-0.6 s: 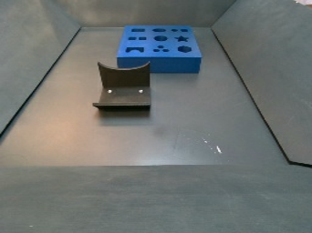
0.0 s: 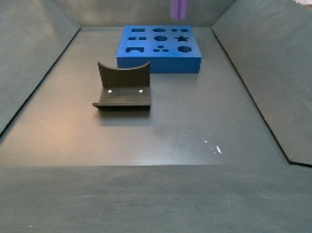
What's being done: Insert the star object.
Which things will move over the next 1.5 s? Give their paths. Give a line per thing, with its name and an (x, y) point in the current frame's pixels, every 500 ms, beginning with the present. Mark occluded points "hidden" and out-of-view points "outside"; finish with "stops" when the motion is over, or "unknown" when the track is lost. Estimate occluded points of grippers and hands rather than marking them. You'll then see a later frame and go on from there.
purple star peg: (179, 9) (182, 17) (184, 19) (184, 20)

